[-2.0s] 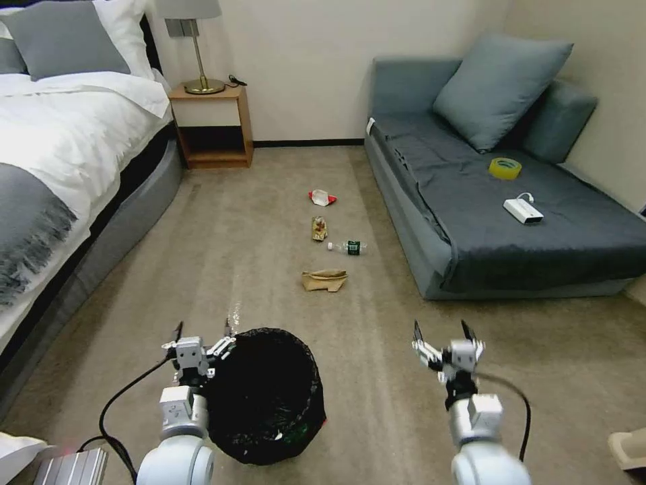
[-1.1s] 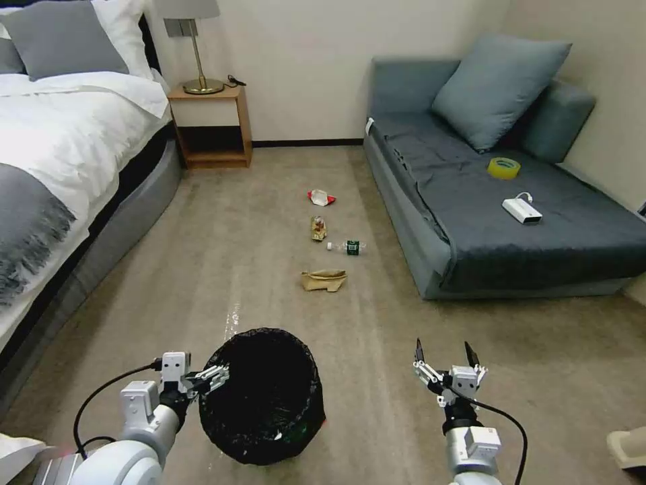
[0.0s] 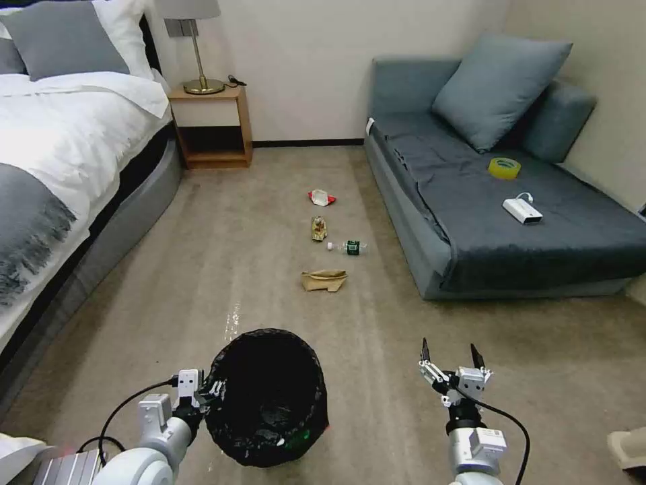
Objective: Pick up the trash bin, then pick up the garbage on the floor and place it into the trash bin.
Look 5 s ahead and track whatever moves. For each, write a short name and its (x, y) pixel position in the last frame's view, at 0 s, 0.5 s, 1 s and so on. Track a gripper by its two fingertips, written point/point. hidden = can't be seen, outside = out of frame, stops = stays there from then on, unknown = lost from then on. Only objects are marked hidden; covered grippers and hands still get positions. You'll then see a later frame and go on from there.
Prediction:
black-lined trash bin: (266, 397) (272, 390) (264, 370) (247, 357) (242, 354) (240, 350) (234, 347) (228, 346) (221, 346) (206, 346) (195, 345)
crumpled brown paper bag: (324, 280) (324, 280) (324, 280) (324, 280) (324, 282) (324, 299) (324, 330) (324, 370) (325, 396) stops
clear plastic bottle with green label: (347, 248) (347, 248) (347, 248) (347, 248) (347, 248) (349, 262) (352, 286) (356, 316) (358, 335) stops
yellow snack wrapper: (319, 228) (319, 228) (319, 228) (319, 228) (319, 229) (319, 241) (319, 261) (319, 285) (319, 301) stops
robot's left gripper: (220, 375)/(228, 375) (227, 367)/(229, 366) (218, 347)/(220, 346) (196, 337)/(199, 337) (192, 335)/(194, 335) (188, 331)/(190, 331) (185, 329)/(187, 328) (178, 328)/(181, 328) (174, 329)/(177, 328) (161, 325)/(163, 325) (147, 325)/(150, 325)
robot's right gripper: (473, 349)/(425, 343) (473, 348)/(425, 342) (466, 342)/(418, 341) (456, 340)/(408, 342) (453, 341)/(405, 344) (452, 342)/(405, 344) (452, 341)/(404, 344) (449, 343)/(402, 346) (442, 342)/(396, 347) (388, 329)/(351, 348) (359, 351)/(340, 384)

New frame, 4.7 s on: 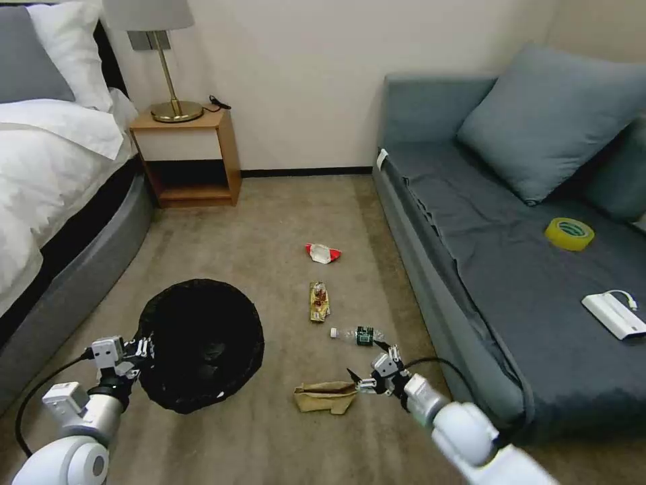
black-lined trash bin: (200, 346) (192, 345) (185, 344) (179, 344) (183, 346) (187, 351) (197, 361) (221, 366) (243, 363) (247, 361) (249, 360)
crumpled brown paper bag: (325, 397) (325, 397) (325, 397) (325, 397) (324, 396) (325, 391) (331, 361) (312, 300) (272, 284) (252, 330) (255, 366)
robot's left gripper: (153, 326)/(155, 326) (140, 326)/(143, 325) (130, 327)/(132, 327) (131, 326)/(133, 326) (133, 327)/(135, 326) (135, 334)/(137, 333) (145, 345)/(147, 344) (176, 353)/(178, 352) (202, 342)/(204, 342) stops
robot's right gripper: (376, 341)/(346, 366) (347, 353)/(332, 386) (336, 379)/(327, 413) (340, 382)/(330, 414) (334, 384)/(327, 405) (334, 392)/(333, 395) (342, 367)/(342, 367) (336, 287)/(336, 287) (265, 311)/(264, 311) (254, 354)/(254, 354) (266, 346)/(255, 363)

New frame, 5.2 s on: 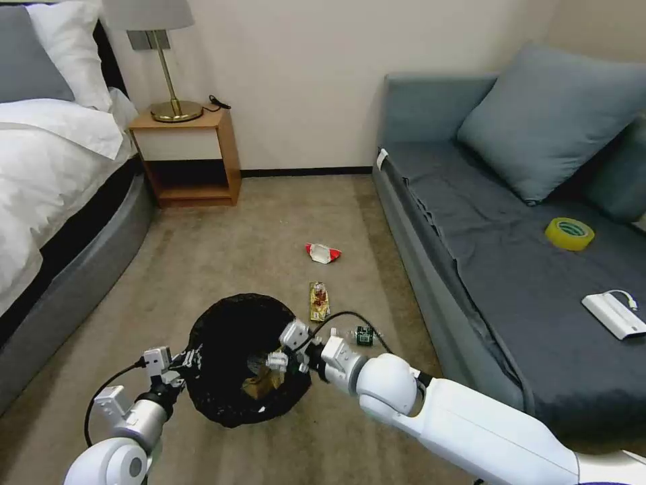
black-lined trash bin: (248, 360) (237, 346) (227, 342) (216, 337) (212, 336) (206, 333) (202, 331) (202, 331) (201, 331) (202, 331) (210, 336)
crumpled brown paper bag: (263, 378) (257, 358) (245, 354) (233, 351) (230, 348) (225, 345) (222, 342) (222, 342) (222, 342) (222, 342) (228, 346)
clear plastic bottle with green label: (358, 335) (358, 335) (358, 335) (358, 335) (358, 335) (358, 337) (359, 343) (360, 352) (361, 364) (363, 378) (364, 388)
yellow snack wrapper: (319, 302) (319, 302) (319, 302) (319, 302) (319, 302) (319, 304) (319, 308) (319, 316) (319, 324) (319, 335) (319, 343)
robot's left gripper: (203, 339)/(205, 339) (190, 328)/(192, 327) (178, 322)/(181, 322) (168, 320)/(171, 320) (166, 319)/(168, 319) (152, 317)/(155, 316) stops
robot's right gripper: (276, 325)/(258, 351) (362, 273)/(327, 302) (413, 313)/(368, 330) (434, 331)/(385, 341) (427, 331)/(379, 343) (423, 331)/(375, 344) (420, 330)/(373, 344) (420, 328)/(373, 342) (416, 327)/(370, 340) (412, 326)/(367, 339) (407, 328)/(363, 341)

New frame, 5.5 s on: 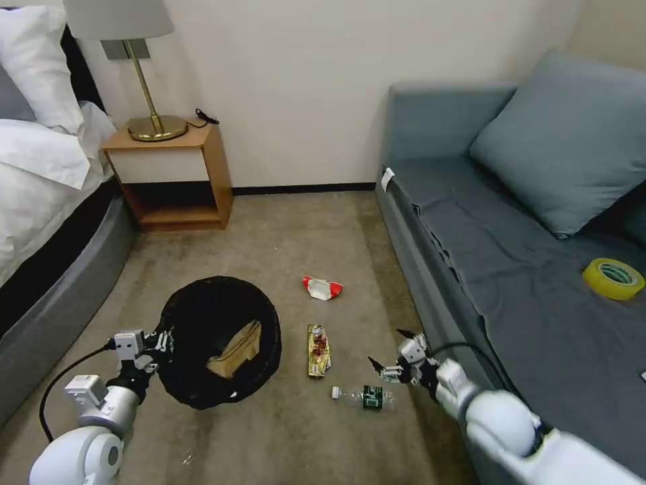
black-lined trash bin: (219, 342) (222, 337) (222, 335) (219, 337) (215, 339) (212, 338) (212, 346) (219, 353) (227, 357) (230, 366) (230, 370)
crumpled brown paper bag: (236, 351) (239, 346) (239, 344) (236, 346) (232, 348) (230, 349) (231, 357) (238, 364) (242, 372) (242, 382) (239, 381)
clear plastic bottle with green label: (365, 397) (365, 397) (365, 397) (365, 397) (365, 397) (363, 391) (350, 323) (289, 290) (229, 320) (216, 353) (239, 374)
robot's left gripper: (172, 319)/(175, 319) (178, 311)/(180, 311) (179, 308)/(181, 308) (173, 314)/(175, 314) (170, 316)/(172, 316) (168, 316)/(170, 316) (164, 325)/(166, 325) (175, 333)/(177, 333) (183, 340)/(185, 339) (181, 345)/(183, 344) (182, 359)/(184, 359)
robot's right gripper: (398, 332)/(370, 359) (361, 342)/(349, 375) (368, 368)/(363, 401) (381, 374)/(376, 406) (379, 386)/(375, 412) (375, 390)/(373, 400) (370, 350)/(367, 356) (307, 277)/(303, 283) (234, 336)/(229, 344) (233, 363)/(227, 376) (250, 348)/(231, 390)

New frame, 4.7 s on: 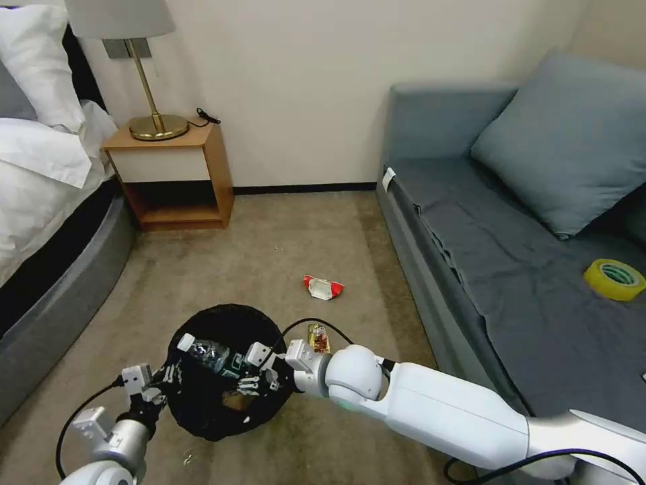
black-lined trash bin: (230, 371) (230, 370) (195, 355) (154, 347) (149, 344) (150, 345) (149, 350) (148, 351) (150, 350) (156, 349) (173, 352)
crumpled brown paper bag: (242, 387) (236, 377) (202, 364) (166, 356) (163, 352) (163, 353) (162, 357) (161, 358) (165, 357) (169, 356) (186, 361)
clear plastic bottle with green label: (218, 359) (252, 384) (220, 369) (186, 356) (182, 351) (183, 352) (182, 355) (182, 356) (184, 355) (188, 356) (204, 363)
yellow snack wrapper: (319, 351) (319, 351) (319, 351) (319, 351) (319, 351) (318, 351) (317, 351) (311, 354) (308, 350) (331, 343) (318, 293)
robot's left gripper: (181, 352)/(183, 352) (179, 353)/(181, 352) (134, 342)/(137, 342) (93, 331)/(96, 330) (94, 328)/(96, 327) (97, 331)/(99, 331) (98, 335)/(100, 335) (98, 335)/(100, 335) (99, 334)/(102, 334) (105, 332)/(108, 331) (122, 335)/(124, 334)
robot's right gripper: (238, 358)/(227, 380) (248, 339)/(227, 384) (283, 296)/(256, 325) (307, 330)/(277, 345) (338, 330)/(311, 342) (333, 343)/(306, 357) (335, 349)/(309, 364) (326, 354)/(309, 364) (323, 359)/(315, 364) (332, 352)/(332, 352) (322, 312)/(322, 312)

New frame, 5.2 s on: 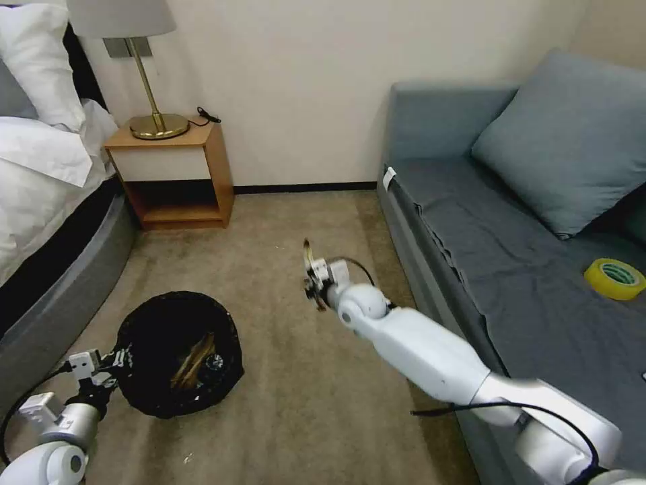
black-lined trash bin: (180, 354) (191, 351) (196, 349) (197, 348) (197, 348) (191, 341) (179, 342) (176, 341) (173, 339) (171, 338) (165, 337)
crumpled brown paper bag: (193, 363) (206, 363) (211, 363) (211, 363) (210, 363) (209, 353) (199, 349) (196, 348) (193, 347) (191, 347) (186, 345)
clear plastic bottle with green label: (210, 366) (222, 362) (228, 360) (228, 358) (228, 357) (225, 351) (215, 351) (212, 350) (210, 349) (207, 348) (202, 347)
yellow snack wrapper: (313, 274) (241, 267) (204, 293) (200, 337) (205, 371) (200, 357) (188, 357) (185, 356) (182, 355) (180, 355) (175, 354)
robot's left gripper: (131, 338)/(134, 337) (146, 336)/(148, 335) (147, 336)/(149, 335) (148, 334)/(150, 333) (145, 334)/(147, 334) (140, 326)/(142, 326) (129, 327)/(131, 327) (123, 326)/(125, 326) (123, 325)/(125, 324) (119, 326)/(121, 326) (112, 326)/(114, 326)
robot's right gripper: (306, 278)/(306, 278) (227, 249)/(227, 249) (201, 312)/(201, 312) (205, 325)/(198, 334) (223, 298)/(199, 325) (349, 247)/(310, 266) (399, 278)/(357, 292) (406, 300)/(362, 313) stops

